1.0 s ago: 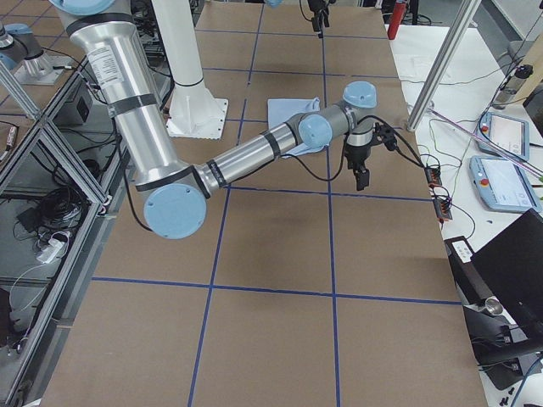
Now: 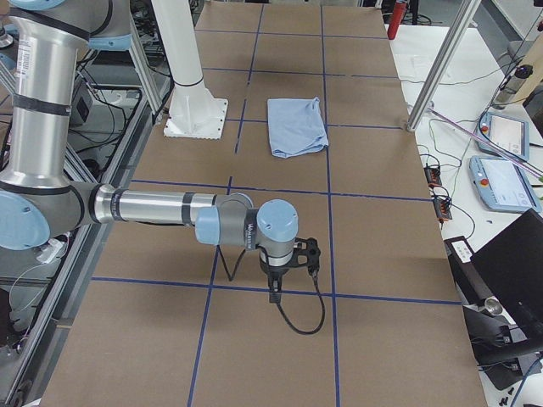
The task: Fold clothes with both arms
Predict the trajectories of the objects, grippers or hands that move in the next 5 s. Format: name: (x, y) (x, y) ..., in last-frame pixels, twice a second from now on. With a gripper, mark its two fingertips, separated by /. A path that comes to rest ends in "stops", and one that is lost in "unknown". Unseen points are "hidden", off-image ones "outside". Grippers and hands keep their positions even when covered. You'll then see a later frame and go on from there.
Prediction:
robot's left gripper: outside/(306, 2) outside outside outside/(292, 1) outside outside stops
robot's right gripper: (272, 266)/(272, 297) (264, 257)/(264, 287) (264, 255)/(264, 285) (263, 256)/(263, 286) (265, 255)/(264, 285) (265, 255)/(264, 285) (264, 256)/(263, 286) (262, 259)/(261, 289) (264, 257)/(264, 287) stops

